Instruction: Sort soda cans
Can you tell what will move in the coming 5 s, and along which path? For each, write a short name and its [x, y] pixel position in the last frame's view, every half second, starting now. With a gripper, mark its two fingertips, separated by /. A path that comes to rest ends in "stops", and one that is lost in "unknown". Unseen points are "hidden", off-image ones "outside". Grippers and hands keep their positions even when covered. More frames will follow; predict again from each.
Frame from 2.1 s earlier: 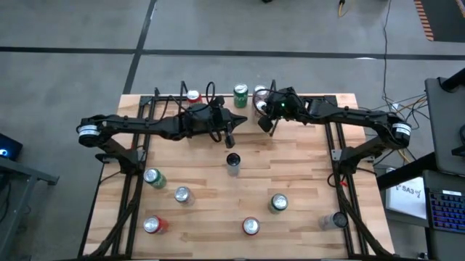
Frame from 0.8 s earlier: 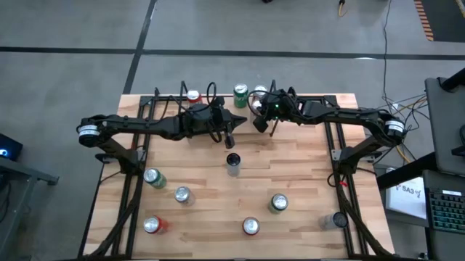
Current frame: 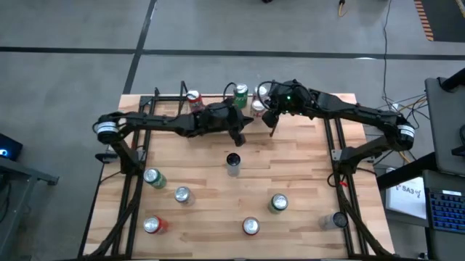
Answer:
robot's left gripper: [253, 119]/[253, 119] [251, 111]/[251, 111] [251, 109]/[251, 109] stops
robot's right gripper: [264, 102]/[265, 102] [267, 105]/[267, 105] [266, 105]/[266, 105] [264, 105]/[265, 105] [262, 105]/[262, 105] [264, 108]/[264, 108] [261, 105]/[261, 105] [261, 108]/[261, 108] stops

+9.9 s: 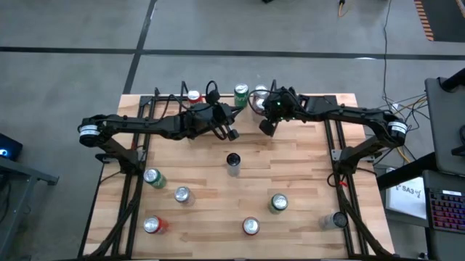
slim silver can with black lid: [233, 165] [233, 165] [233, 165] [233, 165] [233, 165] [233, 165] [233, 165] [233, 165] [233, 165] [234, 165] [238, 141]
robot's left gripper: [243, 107]/[243, 107] [242, 108]/[242, 108] [243, 121]/[243, 121] [241, 151]/[241, 151] [235, 159]/[235, 159] [232, 162]/[232, 166] [232, 153]/[234, 172] [235, 152]/[237, 170] [236, 150]/[239, 167] [237, 152]/[239, 165] [240, 136]/[244, 149]
robot's right gripper: [262, 113]/[262, 113] [261, 111]/[261, 111] [259, 111]/[259, 111] [262, 133]/[262, 133] [263, 155]/[263, 155] [272, 168]/[272, 168] stops

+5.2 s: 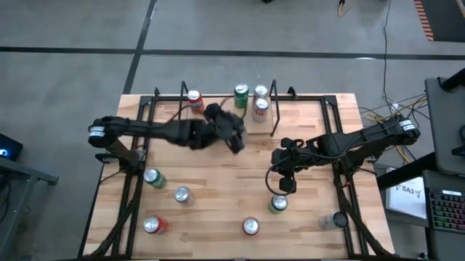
slim silver can with black lid: [240, 132] [230, 120] [231, 120] [232, 121] [232, 121] [232, 121] [232, 120] [232, 120] [232, 120] [230, 119] [227, 119]
robot's left gripper: [237, 116]/[244, 127] [230, 106]/[239, 114] [231, 107]/[240, 115] [231, 107]/[240, 115] [230, 107]/[239, 115] [229, 107]/[239, 115] [228, 104]/[239, 113] [228, 99]/[239, 109] [221, 107]/[226, 117] [204, 115]/[206, 120] [193, 115]/[194, 117]
robot's right gripper: [272, 171]/[272, 170] [272, 171]/[272, 170] [272, 170]/[272, 169] [271, 170]/[271, 169] [271, 169]/[271, 169] [271, 168]/[271, 168] [271, 168]/[271, 168] [265, 164]/[265, 164] [249, 139]/[249, 139] [241, 118]/[241, 118] [234, 116]/[234, 116]

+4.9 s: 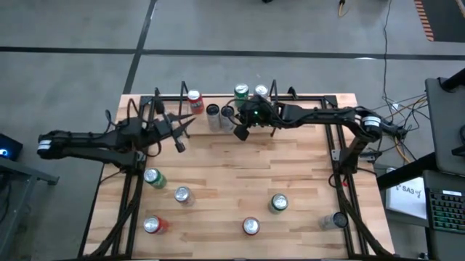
robot's right gripper: [235, 116]/[236, 116] [239, 110]/[239, 110] [227, 108]/[227, 108] [227, 111]/[227, 111] [229, 109]/[229, 109] [225, 108]/[225, 108] [225, 107]/[225, 107] [226, 111]/[226, 111] stops

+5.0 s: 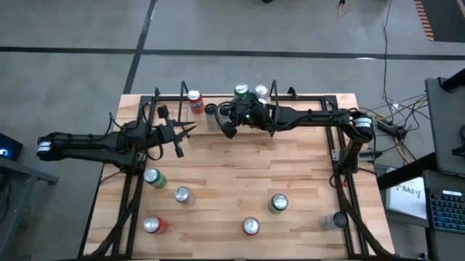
robot's left gripper: [196, 123]/[197, 125] [197, 121]/[198, 124] [211, 135]/[211, 137] [225, 158]/[225, 160] [238, 172]/[238, 175] [238, 173]/[238, 176] [238, 173]/[237, 175] [238, 173]/[237, 175] [238, 173]/[237, 176] [239, 168]/[237, 183] [246, 162]/[246, 181]
robot's right gripper: [227, 110]/[227, 110] [242, 126]/[242, 126] [267, 166]/[267, 165] [282, 186]/[282, 186] [283, 196]/[283, 191] [282, 206]/[281, 187] [284, 207]/[286, 188] [282, 211]/[284, 192] [277, 207]/[278, 193] [274, 192]/[275, 178] [261, 178]/[260, 163]

